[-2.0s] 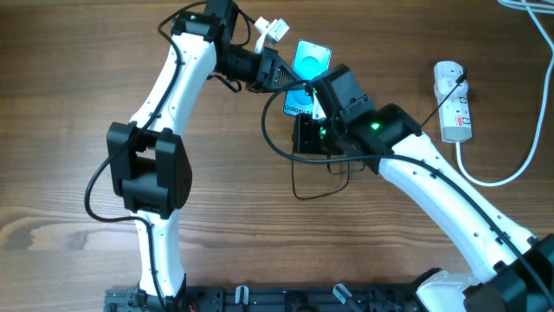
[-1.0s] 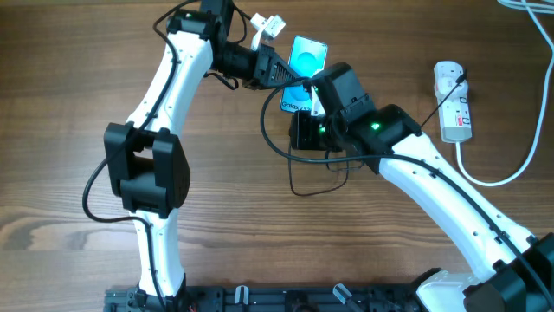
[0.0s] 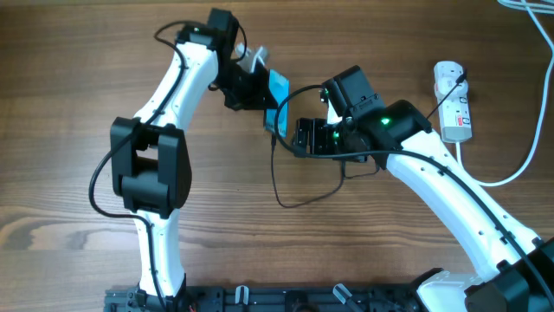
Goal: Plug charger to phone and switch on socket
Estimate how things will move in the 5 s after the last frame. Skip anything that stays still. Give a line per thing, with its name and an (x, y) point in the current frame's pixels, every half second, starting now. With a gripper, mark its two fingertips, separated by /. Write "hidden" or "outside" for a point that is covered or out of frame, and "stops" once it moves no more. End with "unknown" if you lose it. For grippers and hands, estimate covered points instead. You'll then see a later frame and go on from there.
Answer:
blue-screen Galaxy phone: (276, 103) (280, 119) (283, 125) stops
robot's left gripper: (276, 107)/(276, 107) (280, 124)/(281, 124) (275, 133)/(285, 130) (233, 115)/(262, 108) (204, 66)/(248, 59) stops
robot's right gripper: (293, 144)/(335, 148) (294, 146)/(336, 150) (295, 147)/(337, 152) (363, 123)/(405, 141) (473, 106)/(504, 138) (483, 104)/(514, 133) (469, 101)/(498, 127) (467, 98)/(495, 125) (464, 99)/(492, 126) (456, 106)/(484, 134) (441, 117)/(480, 146)

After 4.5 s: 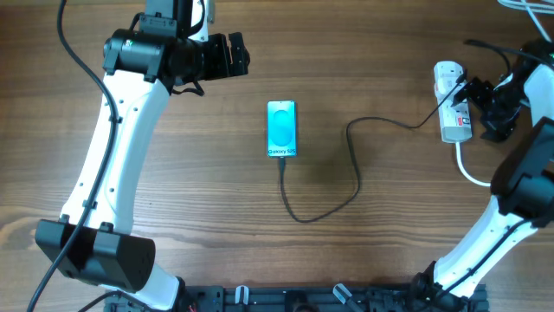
robot's left gripper: (203, 66)/(247, 59) (203, 66)/(247, 59) (203, 66)/(247, 59) (203, 66)/(247, 59) (203, 66)/(247, 59) (203, 66)/(247, 59) (203, 66)/(247, 59) (203, 66)/(247, 59) (201, 74)/(245, 66) (165, 151)/(211, 144) (159, 160)/(204, 163)
robot's right gripper: (456, 106)/(484, 134) (441, 117)/(480, 146) (385, 196)/(432, 207) (380, 179)/(428, 180) (395, 184)/(443, 174) (382, 163)/(428, 151) (384, 165)/(429, 156) stops

